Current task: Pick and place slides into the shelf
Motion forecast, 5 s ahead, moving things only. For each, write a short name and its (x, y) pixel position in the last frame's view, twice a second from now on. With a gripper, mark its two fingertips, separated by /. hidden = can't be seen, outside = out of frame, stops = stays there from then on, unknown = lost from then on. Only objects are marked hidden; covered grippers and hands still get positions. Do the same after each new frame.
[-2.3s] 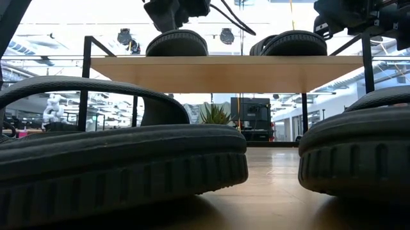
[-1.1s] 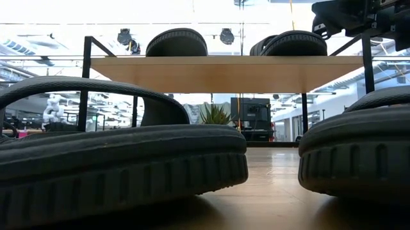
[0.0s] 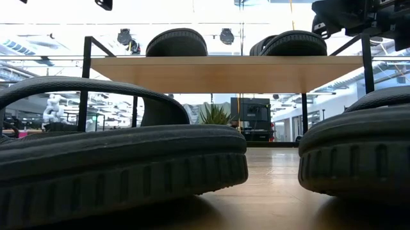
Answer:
black slide sandal: (365, 147) (365, 147) (365, 147) (365, 147) (365, 147) (365, 147) (365, 147) (365, 147) (368, 148) (370, 150) (373, 151)
robot's left gripper: outside (97, 12)/(97, 12) (95, 23)/(95, 23) (95, 25)/(94, 25) stops
robot's right gripper: (315, 5)/(315, 5) outside outside outside outside outside outside outside outside outside outside

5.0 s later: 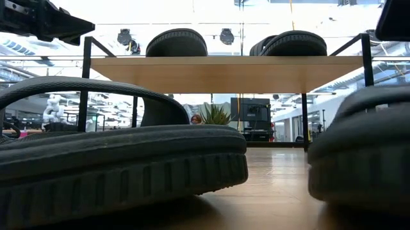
black slide sandal: (373, 151) (356, 133) (343, 125) (335, 130) (328, 135) (334, 142) stops
robot's right gripper: outside outside (353, 48)/(353, 49) (352, 65)/(351, 65) (324, 87)/(320, 93) (345, 56)/(322, 89) outside outside outside/(293, 1) outside/(318, 11) (366, 82)/(333, 80)

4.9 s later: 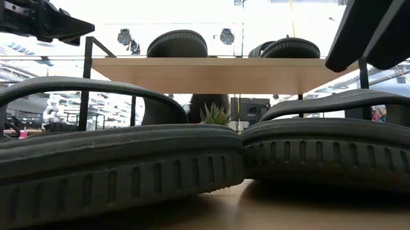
black slide sandal: (334, 142) (342, 143) (344, 143) (344, 142) (348, 141) (351, 140) (347, 135) (342, 130) (337, 125) (325, 107) (313, 98)
robot's right gripper: (373, 68)/(337, 70) (351, 126)/(334, 108) (362, 148)/(349, 131) (353, 124)/(353, 124) (356, 131)/(348, 123) (361, 118)/(349, 99) (361, 151)/(350, 123) (338, 142)/(335, 131) (330, 111)/(330, 110) (303, 96)/(303, 96) (294, 69)/(294, 69)

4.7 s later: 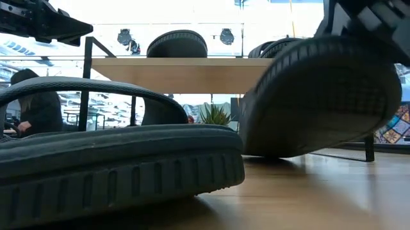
black slide sandal: (318, 98) (309, 98) (317, 108) (323, 119) (322, 127) (326, 138) stops
robot's left gripper: (93, 30)/(91, 30) (93, 31)/(91, 30) (93, 31)/(91, 30) (93, 30)/(92, 29) (93, 29)/(92, 29) (93, 29)/(92, 29) (93, 29)/(91, 29) (92, 23)/(90, 23) (102, 9)/(101, 8) (99, 55)/(99, 54) (106, 74)/(106, 73)
robot's right gripper: (297, 80)/(297, 80) (293, 81)/(293, 81) (307, 103)/(307, 103) (311, 99)/(311, 98) (309, 110)/(309, 109) (322, 130)/(317, 118) (338, 88)/(329, 78) outside outside (342, 46)/(342, 46) (351, 57)/(351, 57)

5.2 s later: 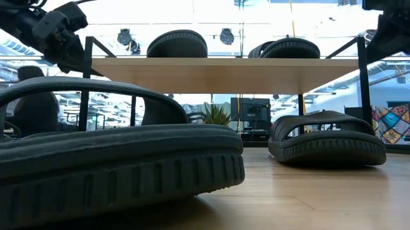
black slide sandal: (177, 45) (177, 45) (176, 45) (174, 45) (172, 45) (169, 45) stops
black slide sandal: (284, 50) (284, 50) (281, 51) (279, 51) (276, 52) (274, 52) stops
wooden shelf with black frame: (224, 89) (224, 89) (221, 89) (219, 89) (216, 89) (213, 89) stops
robot's left gripper: (106, 74)/(106, 73) (109, 66)/(108, 65) (108, 64)/(108, 63) (104, 57)/(103, 55) (101, 61)/(99, 59) (98, 63)/(97, 62) (102, 68)/(100, 67) (105, 70)/(105, 69) (103, 77)/(102, 77) (87, 73)/(86, 72) (29, 45)/(28, 44)
robot's right gripper: (355, 68)/(355, 68) (345, 68)/(345, 68) (340, 58)/(340, 58) (333, 61)/(333, 61) (331, 61)/(331, 61) (330, 59)/(330, 59) (331, 59)/(330, 61) (335, 66)/(335, 67) (338, 70)/(338, 71) (358, 80)/(358, 80) (361, 79)/(361, 79)

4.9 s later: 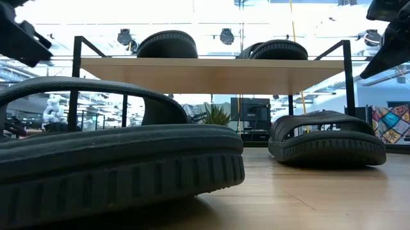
black slide sandal: (110, 153) (110, 153) (110, 153) (110, 153) (110, 153) (105, 153) (93, 153) (88, 153) stops
robot's left gripper: (49, 56)/(48, 55) (36, 41)/(36, 41) outside outside outside (21, 166)/(21, 166) (97, 142)/(97, 142) outside (40, 86)/(33, 89) (74, 41)/outside (113, 45)/(47, 45)
robot's right gripper: (360, 79)/(360, 79) (367, 66)/(367, 66) (403, 20)/(403, 20) outside (361, 71)/(361, 71) (302, 107)/(302, 107) (261, 135)/(261, 135) (301, 90)/(301, 90) outside outside outside

